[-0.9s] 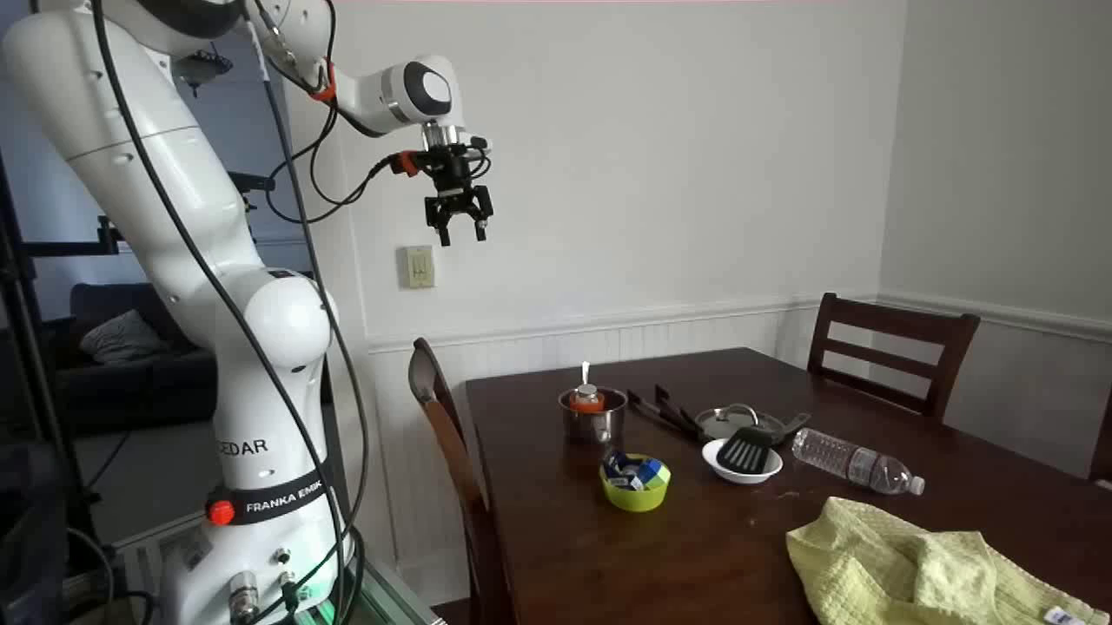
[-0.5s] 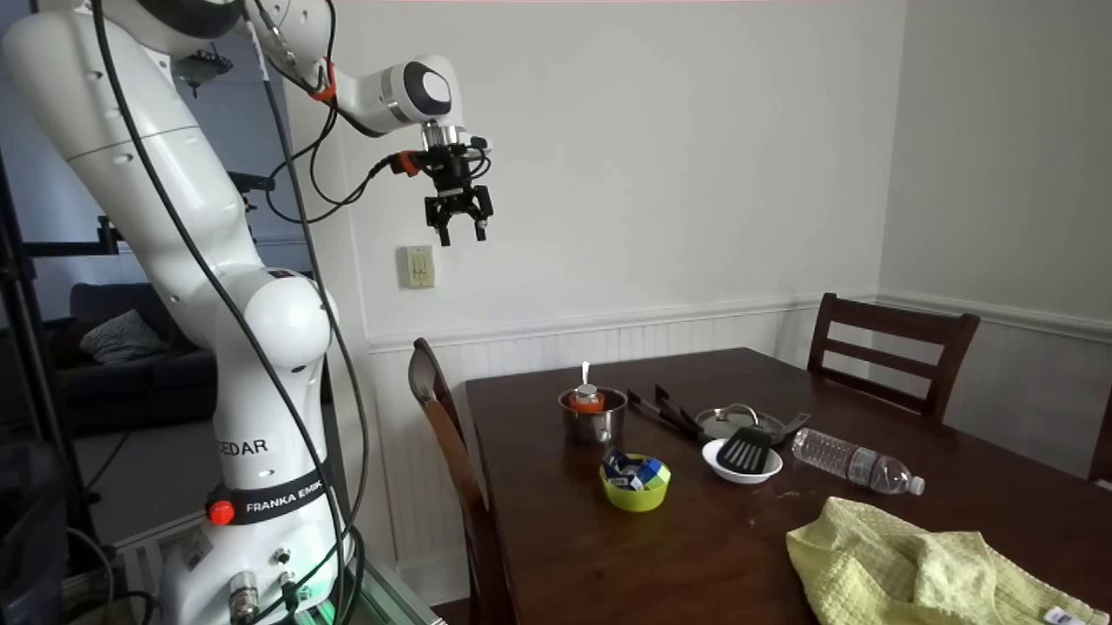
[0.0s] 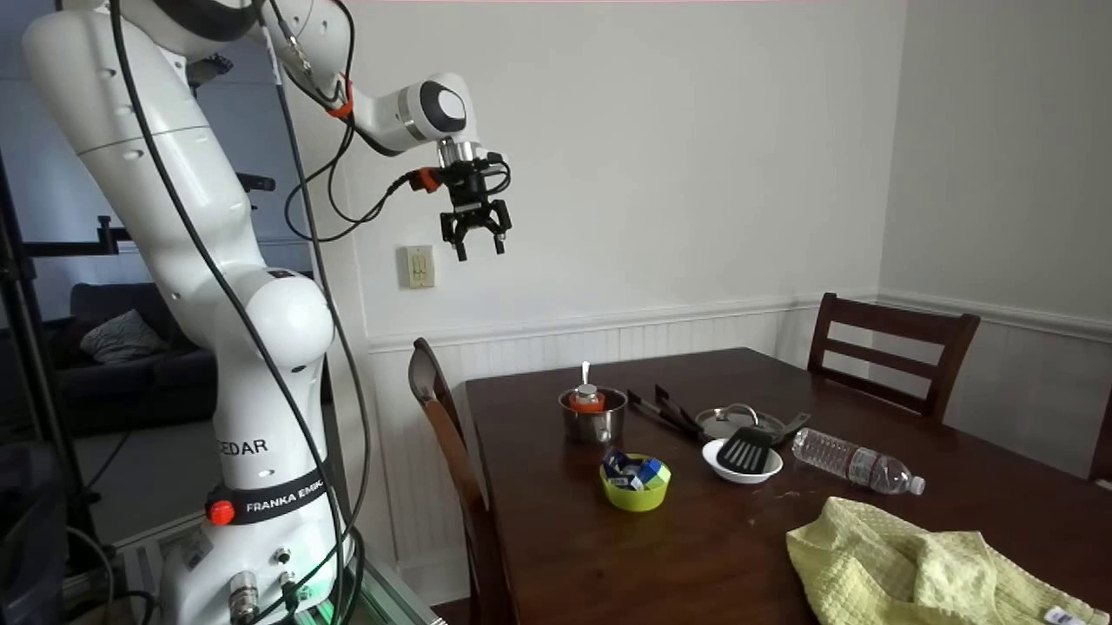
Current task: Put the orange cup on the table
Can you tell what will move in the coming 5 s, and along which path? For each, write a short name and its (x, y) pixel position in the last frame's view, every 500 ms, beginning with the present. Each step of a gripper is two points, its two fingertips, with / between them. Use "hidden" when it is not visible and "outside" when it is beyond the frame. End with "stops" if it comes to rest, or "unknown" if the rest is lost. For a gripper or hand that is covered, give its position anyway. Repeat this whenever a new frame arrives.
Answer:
gripper: (500, 253)/(466, 260) (529, 288)/(494, 293) (533, 300)/(499, 304) (556, 340)/(522, 339) (560, 344)/(526, 345) (578, 367)/(543, 371) (575, 373)/(545, 376) (569, 389)/(557, 389) (577, 393)/(563, 394) (574, 403)/(569, 403) (573, 400)/(571, 400)

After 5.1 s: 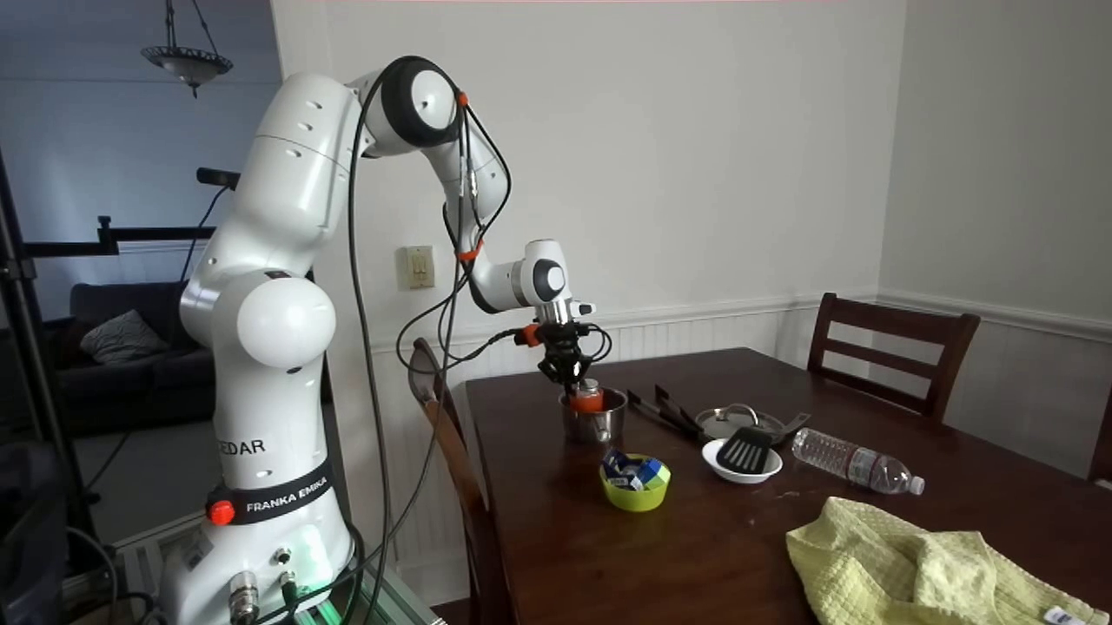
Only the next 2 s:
orange cup: (587, 408) (577, 353) (570, 348) (565, 368) (560, 388)
gripper: (572, 398)/(571, 398) (566, 345)/(564, 346) (545, 332)/(544, 332) (545, 373)/(543, 374) (547, 381)/(545, 382)

